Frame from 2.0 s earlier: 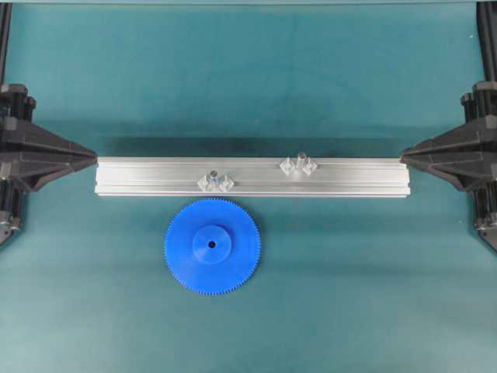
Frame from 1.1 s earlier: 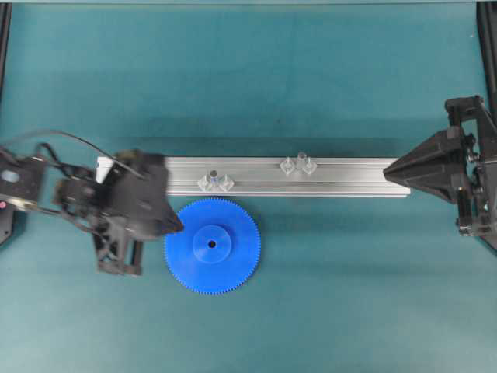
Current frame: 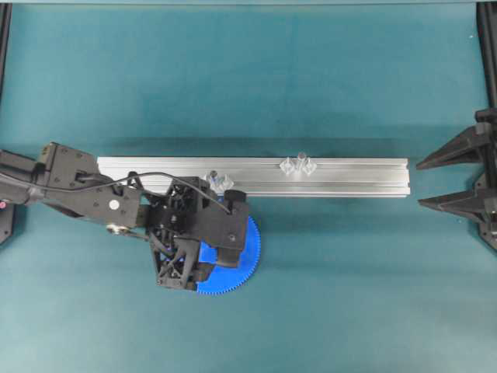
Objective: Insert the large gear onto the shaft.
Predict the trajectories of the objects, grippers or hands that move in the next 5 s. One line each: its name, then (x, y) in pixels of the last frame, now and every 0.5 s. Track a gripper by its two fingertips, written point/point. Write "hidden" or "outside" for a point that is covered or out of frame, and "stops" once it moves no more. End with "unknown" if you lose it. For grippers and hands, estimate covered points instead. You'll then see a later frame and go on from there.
large blue gear: (212, 246) (213, 246) (214, 246) (216, 246) (243, 243) (275, 211) (307, 172) (308, 168) (308, 165) (306, 160) (303, 155)
robot's left gripper: (222, 222)/(214, 273) (219, 223)/(211, 273) (222, 224)/(215, 274) (223, 228)/(217, 269) (243, 219)/(235, 265) (281, 153)/(274, 199) (313, 149)/(306, 194) (312, 141)/(306, 185) (307, 134)/(301, 177) (299, 129)/(293, 171) (298, 119)/(292, 161)

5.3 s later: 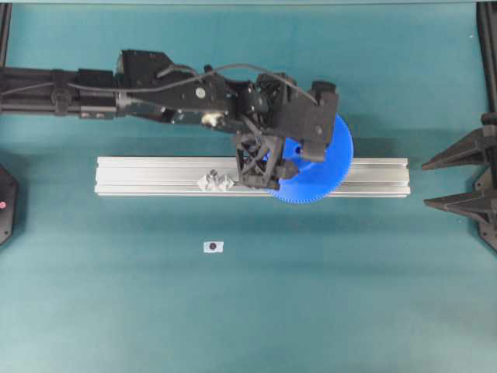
robot's left gripper: (297, 124)/(290, 167) (302, 134)/(296, 177) (311, 132)/(305, 175) (313, 132)/(307, 176) (314, 133)/(308, 177) (315, 133)/(310, 176) (311, 129)/(308, 180) (320, 123)/(318, 175) (316, 101)/(315, 140) (315, 107)/(314, 143) (322, 131)/(318, 167)

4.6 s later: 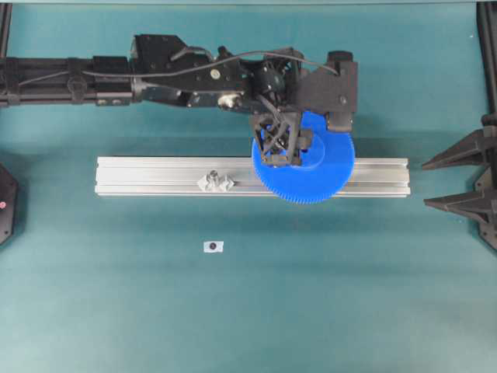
large blue gear: (304, 153) (302, 155) (304, 156) (304, 156) (304, 157) (304, 156) (304, 155) (303, 155) (302, 155) (300, 163) (300, 163)
robot's left gripper: (316, 110)/(314, 145) (322, 132)/(319, 168) (311, 135)/(307, 171) (304, 138)/(296, 173) (308, 140)/(300, 175) (291, 145)/(288, 180) (299, 136)/(296, 168) (313, 139)/(312, 143) (314, 157)/(314, 160) (327, 137)/(326, 141) (305, 130)/(305, 134)

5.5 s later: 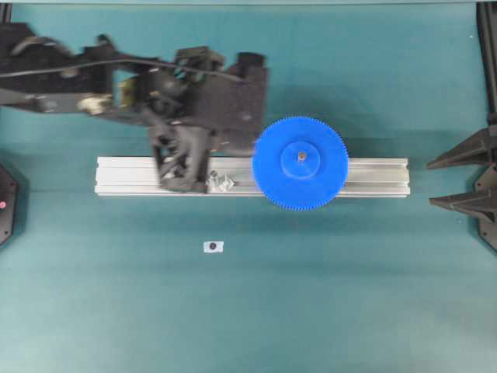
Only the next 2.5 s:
robot's left gripper: (238, 136)/(238, 140) (200, 162)/(200, 166) (186, 167)/(185, 171) (185, 176)/(184, 180) (185, 178)/(185, 182) (184, 182)/(183, 186)

